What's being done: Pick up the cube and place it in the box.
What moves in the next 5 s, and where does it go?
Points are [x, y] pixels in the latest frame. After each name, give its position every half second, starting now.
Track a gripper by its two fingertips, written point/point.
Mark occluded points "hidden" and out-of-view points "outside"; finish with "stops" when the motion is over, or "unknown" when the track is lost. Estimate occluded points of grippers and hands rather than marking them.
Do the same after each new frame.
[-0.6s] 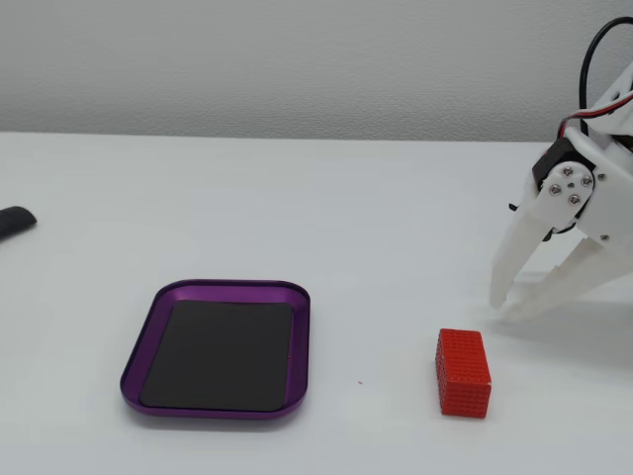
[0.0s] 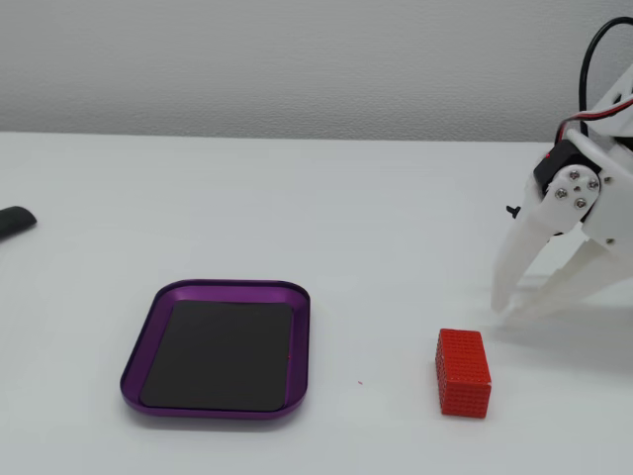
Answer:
red block: [463, 373] [463, 373] [463, 373] [463, 373] [463, 373] [468, 373] [464, 355] [432, 307] [292, 224] [230, 301] [222, 321]
white robot gripper: [497, 310]/[507, 320] [468, 301]/[488, 308] [442, 305]/[480, 307] [426, 353]/[519, 350] [405, 372]/[519, 374] [412, 358]/[506, 363] [430, 340]/[493, 344] [404, 291]/[463, 300] [276, 193]/[321, 225] [210, 277]/[259, 298] [206, 266]/[256, 292]

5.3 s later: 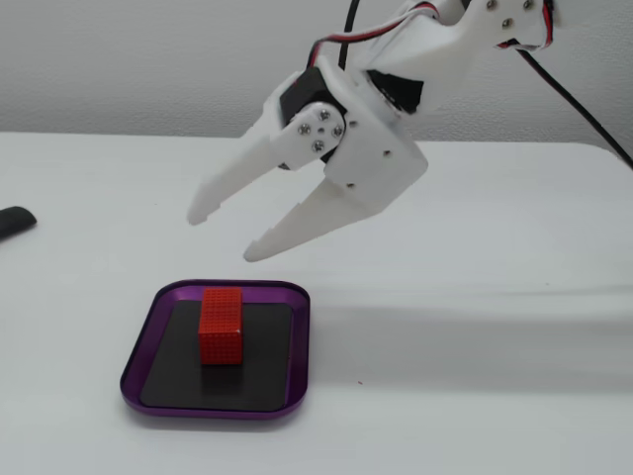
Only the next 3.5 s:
white robot gripper: [193, 222]/[247, 258] [364, 0]/[370, 81] [395, 215]/[453, 280] [469, 288]/[495, 315] [500, 317]/[511, 330] stops

